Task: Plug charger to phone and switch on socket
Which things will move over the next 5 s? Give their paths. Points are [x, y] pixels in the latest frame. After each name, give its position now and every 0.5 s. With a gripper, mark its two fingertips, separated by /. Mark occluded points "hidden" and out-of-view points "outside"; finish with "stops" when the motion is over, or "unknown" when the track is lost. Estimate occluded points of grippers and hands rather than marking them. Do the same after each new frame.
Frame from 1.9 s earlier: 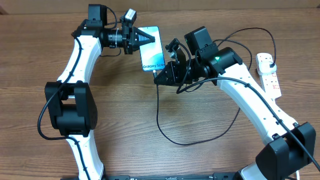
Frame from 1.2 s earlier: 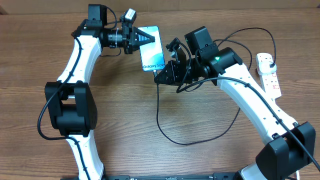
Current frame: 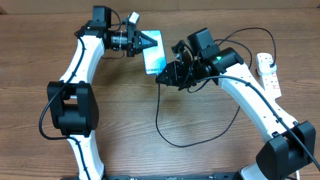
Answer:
Galaxy smartphone: [154, 52] [146, 72] [142, 80] [147, 82] [148, 85] [150, 87] stops
black charging cable: [216, 85] [214, 89] [214, 91] [214, 92] stops
robot's left gripper: [156, 43]/[156, 43] [148, 66]/[148, 66] [145, 74]/[145, 74] [151, 76]/[151, 76] [150, 80]/[151, 79] [148, 80]/[152, 79] [144, 81]/[149, 79] [140, 82]/[147, 80] [138, 82]/[147, 79] [134, 83]/[144, 80] [120, 42]/[142, 35]
robot's right gripper: [159, 82]/[167, 83] [169, 86]/[179, 86] [171, 85]/[181, 86] [172, 85]/[182, 86] [172, 86]/[183, 87] [173, 87]/[183, 88] [172, 87]/[184, 88] [172, 88]/[185, 89] [174, 89]/[187, 90] [178, 88]/[191, 89] [221, 72]/[234, 77]

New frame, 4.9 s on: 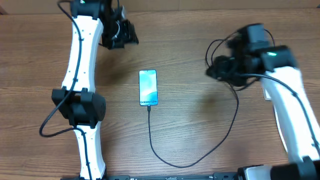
robot's left gripper: [124, 45]/[138, 40] [119, 43]/[142, 36] stops
robot's right gripper: [211, 74]/[223, 78] [257, 77]/[269, 85] [263, 78]/[274, 87] [263, 77]/[275, 85] [282, 68]/[290, 77] [304, 66]/[304, 66] [297, 70]/[297, 70] [287, 74]/[287, 74] [281, 75]/[281, 75] [275, 73]/[275, 73] [274, 74]/[274, 74]

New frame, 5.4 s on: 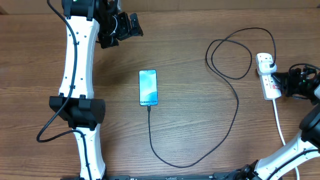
robot's right gripper: [271, 76]/[271, 76] [275, 77]/[275, 77] [303, 72]/[303, 72] [285, 54]/[285, 54] [249, 71]/[251, 72] [239, 78]/[268, 81] [239, 78]/[268, 81] [239, 78]/[268, 81] [239, 78]/[268, 81] [240, 66]/[269, 68] [235, 87]/[263, 85]

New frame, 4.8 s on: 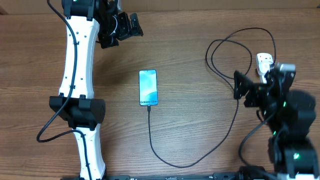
robot's left gripper: [119, 43]/[142, 33] [119, 43]/[142, 33] [119, 43]/[142, 33] [119, 43]/[142, 33] [119, 43]/[142, 33] [119, 43]/[142, 33] [119, 43]/[142, 33] [117, 60]/[140, 50] [109, 90]/[135, 80] [98, 100]/[124, 96] [88, 91]/[116, 91]
robot's right gripper: [236, 76]/[265, 75] [233, 94]/[261, 92] [231, 98]/[258, 95] [229, 100]/[255, 97] [227, 102]/[253, 99] stops

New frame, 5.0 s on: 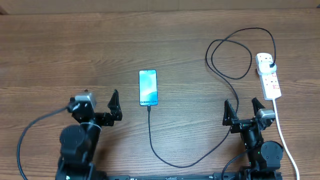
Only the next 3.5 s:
robot's left gripper: [88, 92]/[115, 91] [86, 99]/[113, 99] [89, 105]/[116, 105] stops

